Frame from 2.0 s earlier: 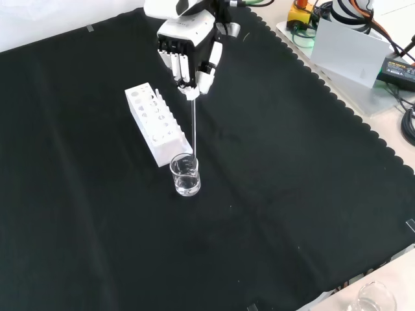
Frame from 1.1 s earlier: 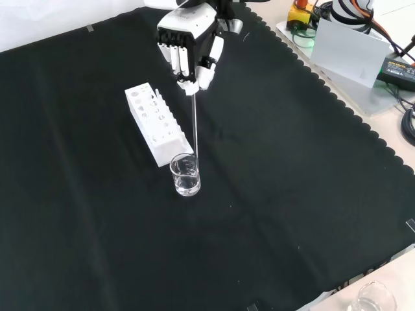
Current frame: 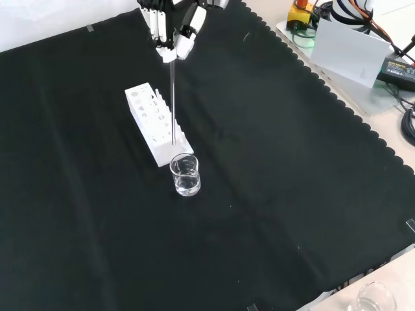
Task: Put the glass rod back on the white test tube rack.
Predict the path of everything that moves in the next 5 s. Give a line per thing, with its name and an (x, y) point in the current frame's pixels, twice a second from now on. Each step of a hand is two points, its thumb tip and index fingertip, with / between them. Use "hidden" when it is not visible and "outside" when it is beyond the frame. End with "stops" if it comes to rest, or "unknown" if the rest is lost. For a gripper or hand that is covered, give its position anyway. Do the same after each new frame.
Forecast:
glass rod: (172, 95) (158, 69) (139, 42) (137, 27) (145, 19) (154, 22) (154, 33) (153, 45) (152, 51) (152, 54) (152, 57)
white and black robot hand: (181, 55)/(169, 59) (168, 30)/(156, 32) (148, 5)/(136, 5) (146, 0)/(133, 0) (154, 0)/(142, 0) (162, 0)/(151, 0) (162, 5)/(151, 5) (160, 11)/(149, 12) (158, 17)/(147, 17) (158, 21)/(147, 22) (158, 24)/(147, 25)

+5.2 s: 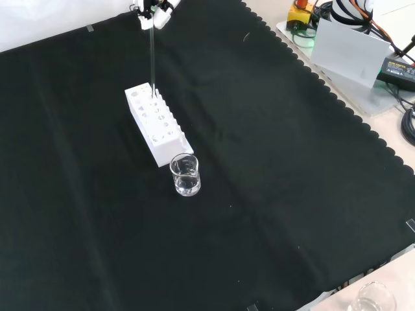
glass rod: (152, 58) (155, 58) (155, 64) (155, 69) (154, 76) (154, 86) (153, 93) stops
white and black robot hand: (158, 25)/(147, 26) (161, 25)/(150, 25) (161, 31)/(150, 32) (160, 37)/(149, 39) (159, 45)/(148, 47) (158, 57)/(148, 59) (157, 67)/(147, 69) (158, 67)/(148, 70) (158, 67)/(146, 69) (160, 58)/(139, 58) (161, 51)/(134, 49)

